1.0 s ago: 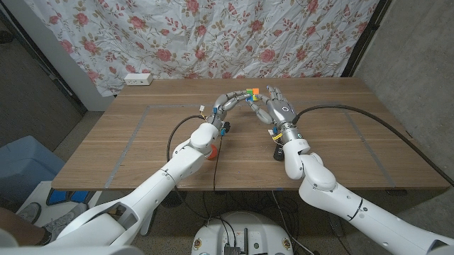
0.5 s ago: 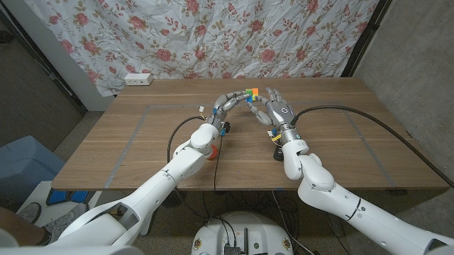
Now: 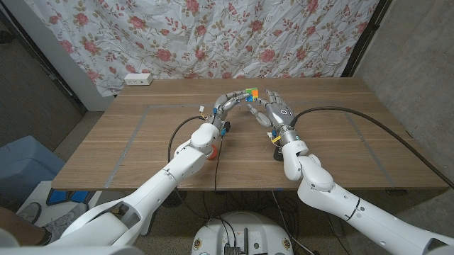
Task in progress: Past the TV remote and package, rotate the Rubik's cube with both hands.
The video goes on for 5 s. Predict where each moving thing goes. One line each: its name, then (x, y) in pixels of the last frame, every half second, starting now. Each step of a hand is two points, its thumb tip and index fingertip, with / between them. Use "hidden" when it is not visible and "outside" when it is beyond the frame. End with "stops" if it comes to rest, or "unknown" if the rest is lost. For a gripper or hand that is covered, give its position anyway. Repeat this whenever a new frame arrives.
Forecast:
Rubik's cube: (252, 94) (252, 94) (251, 94) (251, 94) (251, 96) (252, 98) (253, 100) (251, 103) (250, 106) (248, 109) (248, 112)
left robot hand: (250, 95)/(248, 91) (250, 94)/(248, 91) (249, 94)/(248, 91) (249, 94)/(247, 91) (249, 95)/(248, 91) (251, 97)/(251, 93) (251, 100)/(252, 95) (249, 102)/(252, 97) (247, 105)/(251, 100) (245, 108)/(250, 103) (245, 110)/(249, 106)
right robot hand: (247, 105)/(255, 99) (247, 106)/(254, 102) (248, 109)/(255, 106) (251, 110)/(256, 108) (256, 108)/(260, 106) (262, 105)/(265, 103) (269, 104)/(270, 100) (277, 104)/(276, 97) (285, 105)/(282, 93) (290, 106)/(286, 91) (291, 106)/(289, 91)

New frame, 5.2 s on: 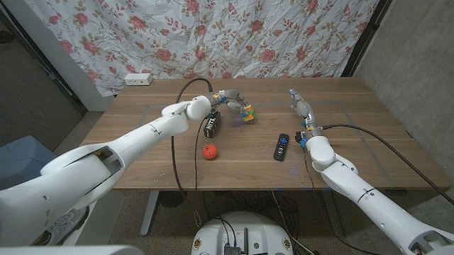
left robot hand: (245, 111)/(250, 107) (245, 113)/(250, 107) (245, 113)/(250, 106) (245, 114)/(250, 105) (245, 116)/(250, 104) (245, 118)/(250, 103) (245, 116)/(245, 99) (243, 109)/(240, 96) (237, 104)/(233, 93) (230, 98)/(225, 91) (223, 95)/(219, 90)

